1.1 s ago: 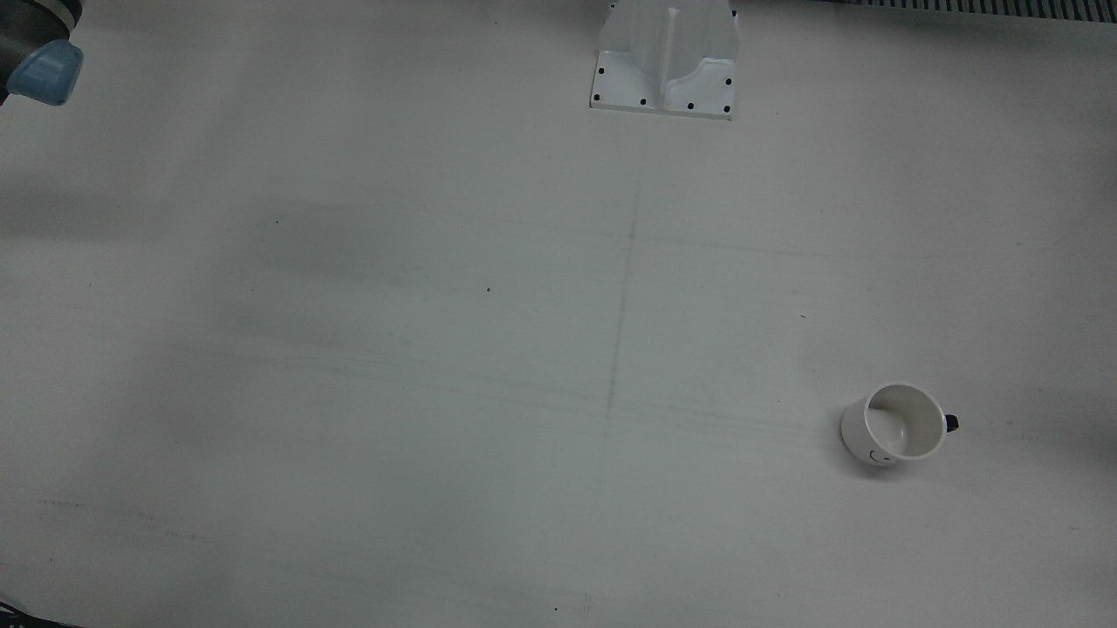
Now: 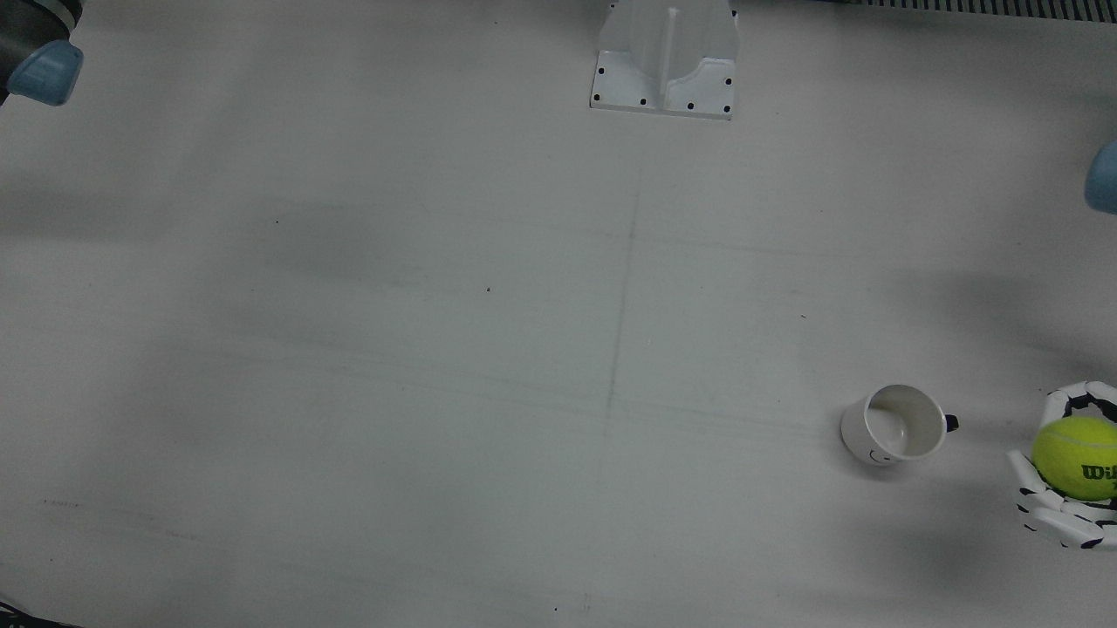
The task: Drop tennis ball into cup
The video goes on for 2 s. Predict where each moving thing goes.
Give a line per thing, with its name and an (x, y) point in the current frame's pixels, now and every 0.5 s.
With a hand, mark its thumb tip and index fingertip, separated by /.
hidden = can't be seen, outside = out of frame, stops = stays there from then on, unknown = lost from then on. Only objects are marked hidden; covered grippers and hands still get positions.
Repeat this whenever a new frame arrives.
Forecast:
yellow tennis ball: (1080, 457) (1007, 426) (961, 428) (916, 430) (890, 431)
white five-fingered robot hand: (1045, 426)/(1012, 455) (986, 398)/(951, 422) (1000, 404)/(965, 452) (1015, 409)/(980, 482) (1023, 412)/(988, 499)

